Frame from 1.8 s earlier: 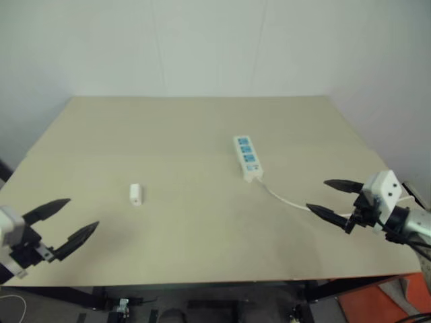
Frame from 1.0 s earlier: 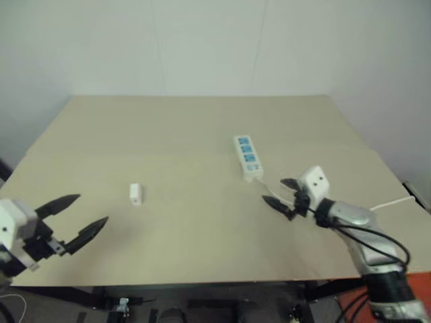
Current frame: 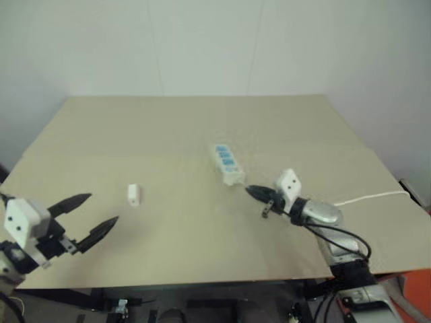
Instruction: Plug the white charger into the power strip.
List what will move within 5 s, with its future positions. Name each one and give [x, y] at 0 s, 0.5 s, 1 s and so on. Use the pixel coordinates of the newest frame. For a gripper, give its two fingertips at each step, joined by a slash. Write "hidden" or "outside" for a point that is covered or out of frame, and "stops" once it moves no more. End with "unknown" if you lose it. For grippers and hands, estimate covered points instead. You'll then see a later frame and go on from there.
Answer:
white power strip with blue sockets: [228, 165] [209, 203] [210, 202] [209, 204] [206, 207] [203, 210] [200, 213] [199, 223] [198, 227] stops
left gripper: [92, 194]/[119, 216] [95, 192]/[121, 215] [99, 191]/[124, 214] [100, 191]/[125, 214] [102, 189]/[127, 213] [107, 186]/[130, 212] [114, 170]/[135, 197] [133, 142]/[142, 173] [144, 148]/[132, 177] [141, 163]/[118, 185] [139, 181]/[112, 194]
right gripper: [249, 186]/[245, 188] [252, 208]/[249, 219] [236, 200]/[227, 218] [228, 200]/[217, 221] [224, 202]/[214, 224] [221, 203]/[212, 225] [219, 205]/[211, 228] [216, 210]/[214, 236] stops

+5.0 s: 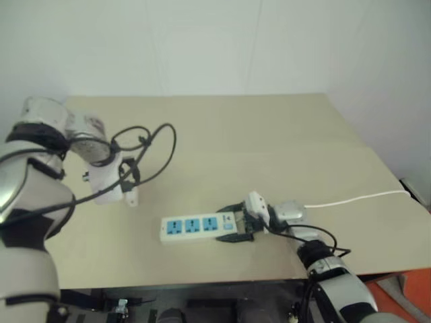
white charger: [135, 194] [135, 194] [135, 194] hidden hidden [173, 155] [179, 122] [180, 100] [181, 137] [189, 182] [198, 204]
left gripper: [139, 181]/[112, 194] [141, 188]/[116, 199] [145, 192]/[121, 203] [143, 193]/[124, 202] [140, 192]/[127, 199] [164, 167]/[154, 173] [185, 116]/[182, 127] [179, 89]/[186, 96] [179, 122]/[187, 130] [191, 168]/[195, 180] [201, 191]/[203, 203]

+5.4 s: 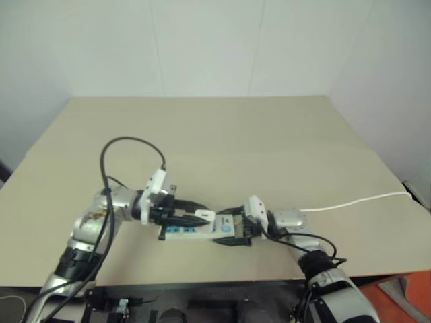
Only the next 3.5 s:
left gripper: [209, 209]/[210, 222] [214, 212]/[215, 223] [215, 213]/[216, 224] [214, 215]/[215, 226] [213, 215]/[215, 227] [210, 213]/[212, 239] [189, 172]/[192, 201] [173, 166]/[177, 194]
right gripper: [215, 213]/[212, 240] [215, 213]/[212, 240] [215, 213]/[212, 240] [215, 214]/[213, 241] [215, 214]/[213, 241] [215, 215]/[212, 241] [215, 214]/[213, 243] [237, 206]/[235, 234]

